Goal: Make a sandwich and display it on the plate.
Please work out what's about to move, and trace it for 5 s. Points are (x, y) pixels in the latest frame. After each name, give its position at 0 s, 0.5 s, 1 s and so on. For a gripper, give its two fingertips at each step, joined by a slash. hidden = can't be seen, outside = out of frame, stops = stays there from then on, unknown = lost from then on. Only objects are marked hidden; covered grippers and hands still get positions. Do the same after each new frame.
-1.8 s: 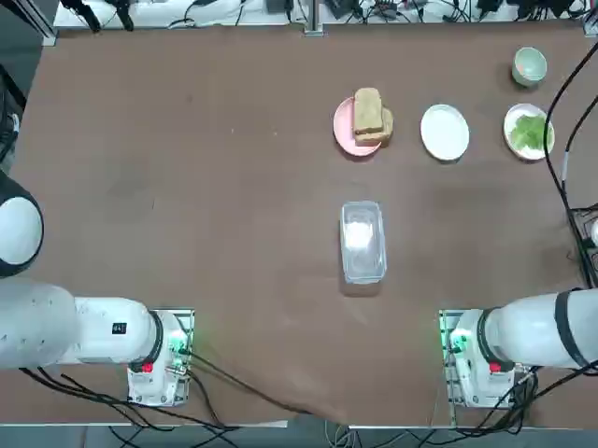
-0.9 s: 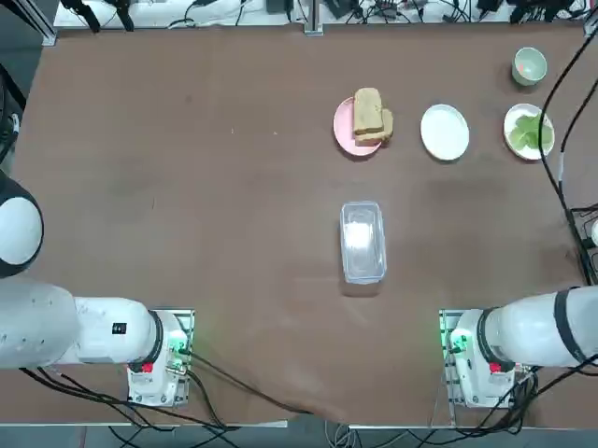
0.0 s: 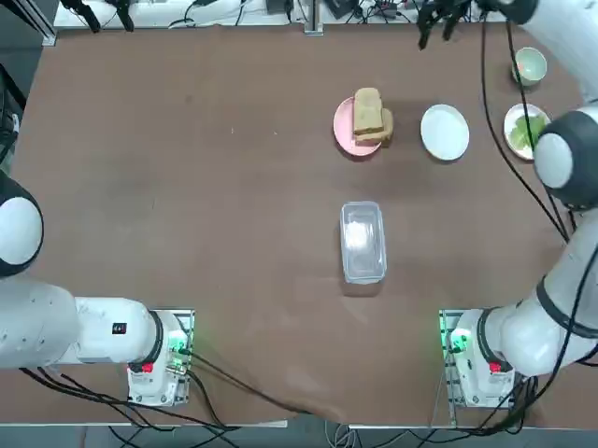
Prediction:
right gripper: (421, 49)/(446, 40) (406, 63)/(425, 55) (389, 76)/(403, 68) (373, 82)/(385, 75) (364, 84)/(377, 77) (364, 85)/(377, 78) (368, 85)/(381, 78) (370, 88)/(383, 83) (369, 92)/(382, 87) (367, 95)/(380, 91) (367, 98)/(379, 94)

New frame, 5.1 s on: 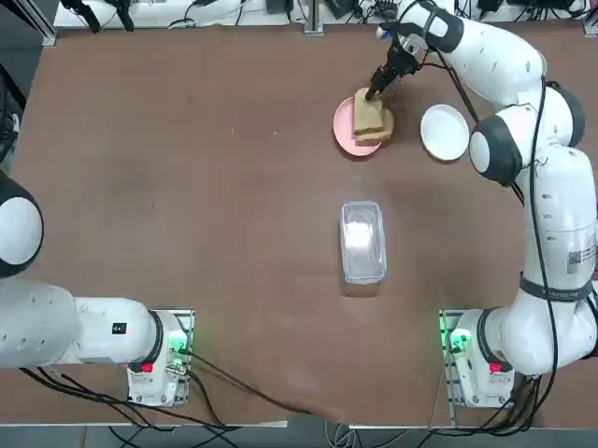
bread slice: (368, 110) (368, 113) (368, 109) (391, 93) (414, 76) (437, 70) (459, 75) (481, 79) (479, 88) (458, 98) (449, 98)
right gripper: (366, 99)/(378, 94) (370, 104)/(376, 100) (369, 100)/(374, 96) (394, 81)/(398, 77) (418, 62)/(422, 59) (442, 55)/(446, 53) (464, 60)/(469, 59) (487, 65)/(491, 65) (487, 75)/(491, 77) (467, 87)/(471, 92) (458, 89)/(462, 97)

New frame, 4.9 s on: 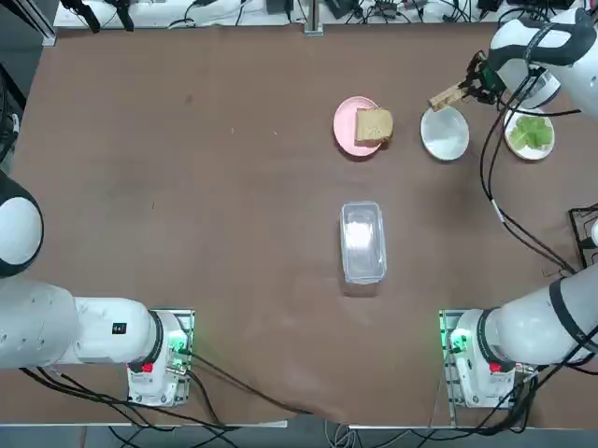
bread slice: (449, 96) (448, 104) (446, 111) (446, 115) (445, 113) (443, 113) (442, 114) (441, 119) (441, 125) (440, 131) (440, 131)
right gripper: (459, 87)/(462, 95) (457, 94)/(462, 102) (456, 101)/(461, 108) (455, 104)/(461, 110) (454, 102)/(460, 109) (453, 102)/(458, 109) (452, 104)/(458, 111) (454, 99)/(463, 110) (458, 92)/(470, 109) (462, 85)/(477, 107) (487, 78)/(507, 93)

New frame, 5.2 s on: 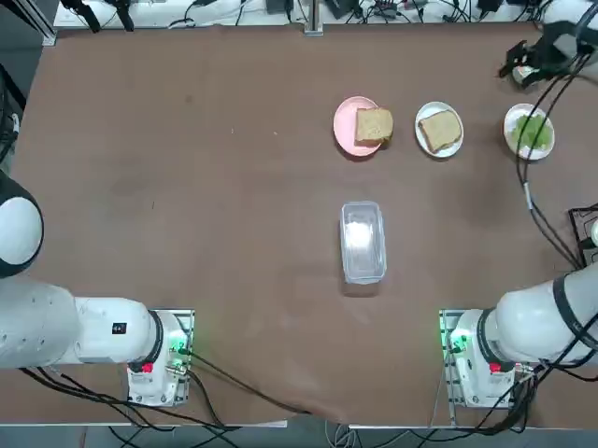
pale green cup: (529, 67) (529, 67) (529, 67) (529, 67) (529, 67) (529, 66) (534, 57) (537, 35) (514, 42) (488, 60) (463, 79)
pink shrimp pieces: (522, 69) (522, 69) (522, 69) (522, 69) (522, 69) hidden hidden hidden (516, 49) (497, 61) (472, 78)
right gripper: (500, 75)/(522, 86) (511, 76)/(525, 78) (522, 78)/(528, 70) (519, 80)/(523, 71) (515, 82)/(518, 76) (514, 81)/(517, 77) (517, 69)/(520, 66) (517, 44)/(520, 42) (494, 45)/(497, 42) (470, 56)/(474, 54) (448, 68)/(453, 67)

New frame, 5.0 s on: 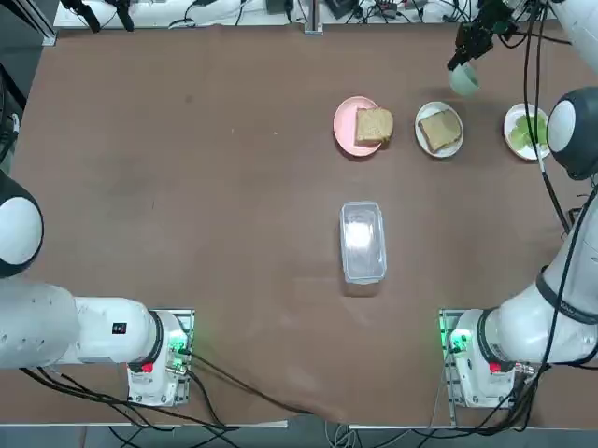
pale green cup: (463, 79) (448, 96) (439, 107) (436, 110) (439, 106) (443, 105) stops
right gripper: (448, 68)/(453, 67) (436, 82)/(441, 82) (431, 91)/(435, 92) (432, 92)/(435, 95) (438, 88)/(441, 91) (445, 88)/(447, 92) (450, 91)/(451, 95) (451, 89)/(452, 93) (454, 91)/(455, 96) stops

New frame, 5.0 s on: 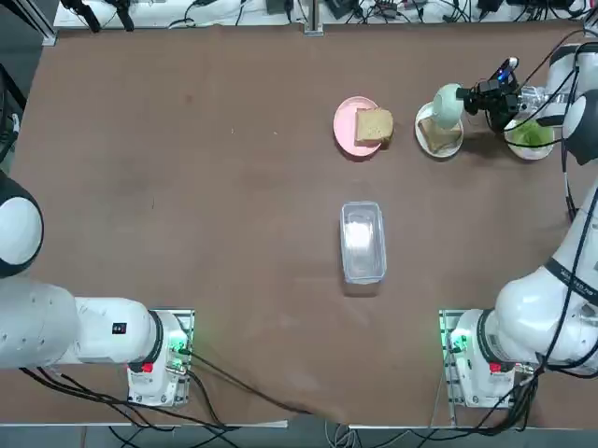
pale green cup: (448, 106) (448, 109) (448, 106) (456, 96) (481, 85) (508, 76) (533, 65) (536, 63) (533, 63) (529, 63) (526, 63)
right gripper: (456, 91)/(457, 96) (458, 95)/(459, 99) (459, 92)/(460, 96) (466, 81)/(467, 86) (482, 74)/(484, 78) (499, 73)/(503, 74) (516, 72)/(520, 71) (518, 73)/(522, 71) (515, 73)/(519, 68) (511, 72)/(515, 64) (508, 72)/(512, 61)

